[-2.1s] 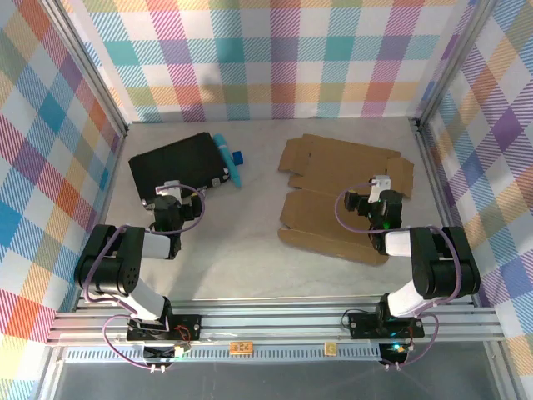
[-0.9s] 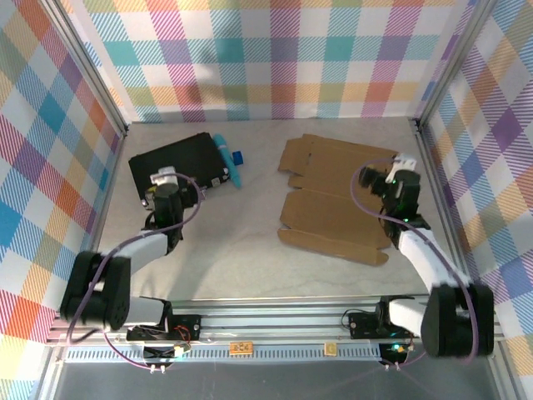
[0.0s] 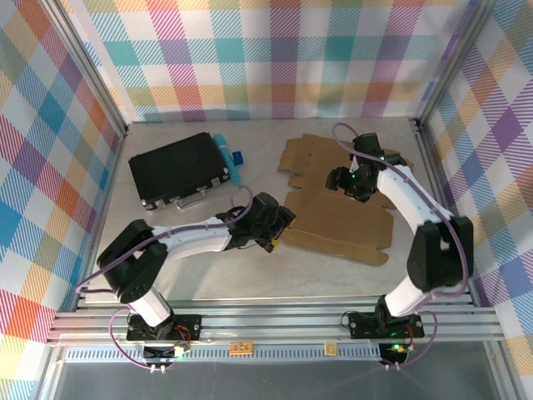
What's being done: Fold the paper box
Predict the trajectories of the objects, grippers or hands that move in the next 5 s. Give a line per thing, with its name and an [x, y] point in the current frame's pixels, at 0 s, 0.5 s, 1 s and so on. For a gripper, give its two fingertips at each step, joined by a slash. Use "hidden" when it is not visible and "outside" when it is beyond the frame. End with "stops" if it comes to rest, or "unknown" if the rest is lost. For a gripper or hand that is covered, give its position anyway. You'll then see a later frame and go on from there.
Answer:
brown cardboard box: [341, 197] [341, 197] [344, 192] [343, 189] [338, 190] [336, 191] [334, 192] [330, 194] [326, 196] stops
robot's left gripper: [279, 239]/[293, 221] [302, 251]/[312, 232] [310, 236]/[315, 224] [311, 228]/[316, 220] [289, 244]/[298, 230] [285, 237]/[294, 223] [289, 229]/[297, 215] [284, 218]/[294, 206] [269, 180]/[281, 167] [279, 171]/[286, 160] [262, 191]/[272, 176]
robot's right gripper: [331, 187]/[349, 194] [323, 197]/[335, 203] [321, 203]/[332, 209] [318, 206]/[326, 211] [308, 206]/[315, 211] [310, 188]/[320, 195] [341, 182]/[349, 189] [337, 192]/[344, 197] [336, 193]/[343, 198] stops

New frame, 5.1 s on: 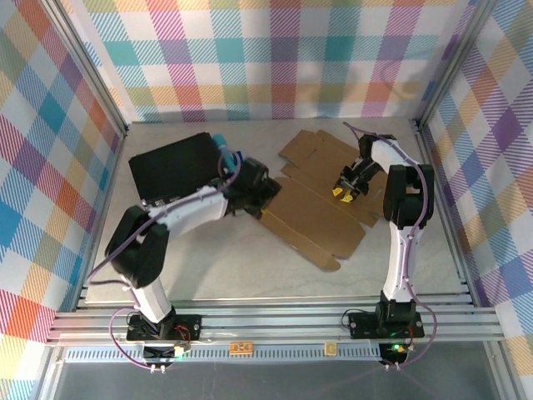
brown cardboard box: [326, 196] [326, 196] [326, 196] [326, 196] [326, 193] [326, 190] [326, 188] [320, 164] [304, 137] [271, 116] [265, 106]
robot's left gripper: [266, 208]/[278, 193] [281, 244]/[293, 227] [285, 239]/[296, 223] [283, 243]/[293, 227] [289, 232]/[298, 221] [289, 224]/[298, 215] [290, 220]/[290, 220] [297, 202]/[297, 202] [284, 118]/[284, 118] [251, 75]/[251, 75] [247, 70]/[247, 70]
robot's right gripper: [335, 195]/[341, 200] [335, 195]/[341, 199] [334, 195]/[340, 200] [334, 195]/[340, 200] [334, 195]/[339, 199] [334, 195]/[339, 199] [335, 193]/[340, 197] [334, 180]/[345, 189] [374, 117]/[387, 132] [355, 128]/[366, 142] [330, 137]/[349, 130]

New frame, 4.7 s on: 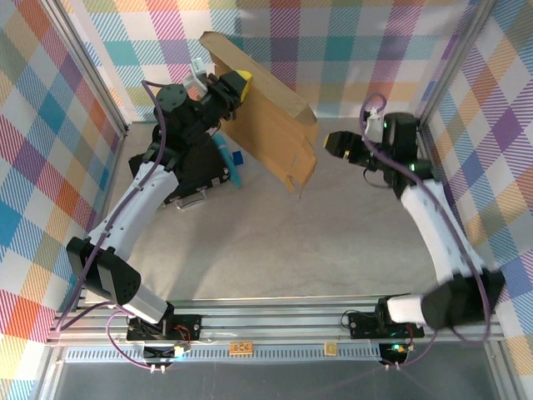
brown cardboard box: [265, 113] [265, 101] [286, 89] [307, 76] [324, 68] [335, 66] [330, 76] [331, 79] [334, 78] [333, 92] [286, 156]
robot's left gripper: [248, 75]/[248, 75] [247, 70]/[247, 70] [247, 70]/[247, 70] [244, 80]/[245, 67] [234, 141]/[239, 120] [263, 149]/[265, 131] [278, 148]/[278, 132] [280, 140]/[280, 129] [283, 133]/[283, 129] [278, 138]/[278, 138] [241, 147]/[241, 147]
robot's right gripper: [329, 140]/[344, 145] [314, 142]/[335, 130] [298, 115]/[315, 102] [313, 107]/[314, 106] [360, 86]/[362, 86] [368, 84]/[369, 84] [364, 84]/[365, 85] [370, 82]/[371, 83] [369, 82]/[370, 83] [372, 94]/[375, 100] [354, 145]/[365, 160]

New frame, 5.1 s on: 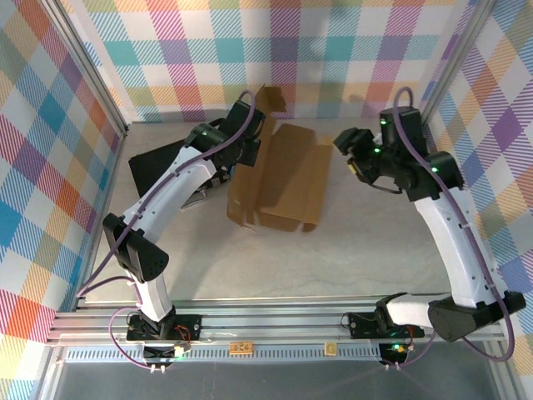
brown cardboard box: [275, 171] [267, 174] [275, 183] [276, 187] [268, 197] [266, 199] [266, 199] [266, 199] [266, 199] [267, 213] [272, 211]
robot's left gripper: [241, 148]/[242, 148] [250, 147]/[250, 147] [255, 148]/[255, 148] [256, 151]/[256, 151] [237, 138]/[262, 130] [192, 177]/[200, 156] [168, 196]/[175, 178] [179, 201]/[193, 192] [181, 209]/[194, 203] [197, 197]/[197, 197] [212, 181]/[212, 181]
robot's right gripper: [338, 143]/[349, 159] [276, 109]/[286, 128] [272, 120]/[274, 124] [275, 123]/[276, 124] [291, 126]/[291, 127] [291, 135]/[291, 136] [259, 161]/[265, 166] [259, 151]/[266, 157] [258, 153]/[265, 159] [259, 152]/[265, 157] [270, 152]/[279, 165]

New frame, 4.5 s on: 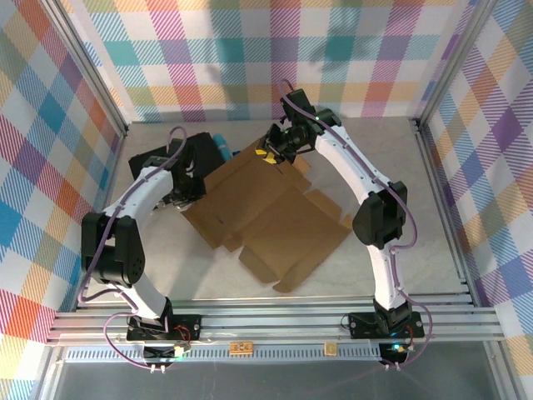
brown cardboard box: [267, 213] [272, 211] [276, 210] [281, 207] [286, 204] [289, 202] [288, 200] [286, 198] [295, 188] [300, 177] [297, 179]
robot's left gripper: [197, 198]/[197, 197] [212, 182]/[212, 182] [222, 170]/[222, 170] [229, 166]/[229, 166] [222, 168]/[234, 169] [223, 151]/[232, 133] [237, 164]/[244, 146] [248, 158]/[248, 158] [217, 164]/[227, 153] [212, 191]/[215, 185] [242, 177]/[244, 172]
robot's right gripper: [259, 152]/[265, 157] [269, 152]/[279, 164] [258, 135]/[266, 153] [265, 143]/[268, 154] [271, 156]/[271, 157] [276, 146]/[276, 147] [275, 146]/[276, 146] [276, 146]/[276, 146] [297, 132]/[297, 133] [310, 122]/[310, 123] [309, 121]/[309, 122]

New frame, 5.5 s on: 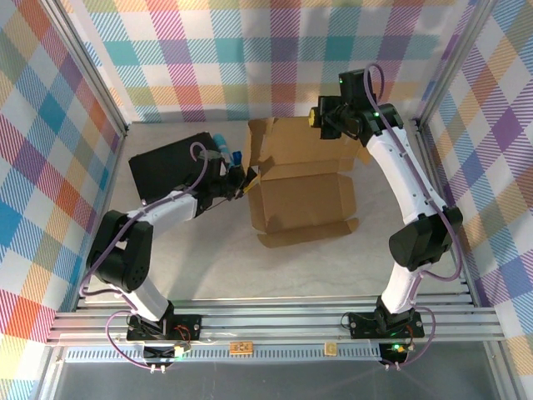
brown cardboard box: [302, 177] [304, 181] [305, 178] [303, 189] [299, 193] [295, 195] [296, 198] [296, 203] [294, 203] [299, 192] [301, 192]
robot's left gripper: [253, 182]/[257, 176] [238, 187]/[251, 178] [200, 178]/[213, 172] [225, 192]/[243, 191] [224, 182]/[250, 187] [233, 183]/[234, 183] [221, 192]/[242, 189] [203, 188]/[211, 185] [208, 201]/[216, 199] [218, 204]/[228, 204] [243, 208]/[253, 211]
robot's right gripper: [310, 117]/[310, 118] [311, 116]/[311, 117] [308, 124]/[309, 125] [295, 140]/[296, 141] [292, 140]/[292, 141] [288, 148]/[289, 148] [280, 156]/[280, 157] [276, 157]/[276, 158] stops

